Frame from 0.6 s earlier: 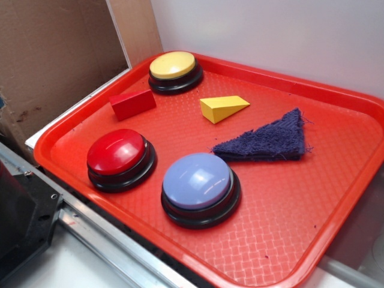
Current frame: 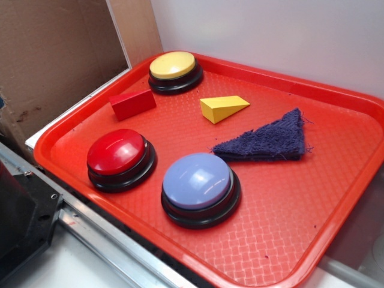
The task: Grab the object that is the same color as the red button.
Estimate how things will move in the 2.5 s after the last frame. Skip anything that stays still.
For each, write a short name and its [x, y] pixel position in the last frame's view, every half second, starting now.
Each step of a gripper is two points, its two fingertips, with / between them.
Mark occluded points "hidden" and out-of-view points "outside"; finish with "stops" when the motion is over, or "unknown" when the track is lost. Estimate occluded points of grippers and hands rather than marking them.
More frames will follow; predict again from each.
black robot gripper: outside outside outside [78, 27]/[71, 23] [116, 95]/[109, 89] [121, 116]/[115, 109]

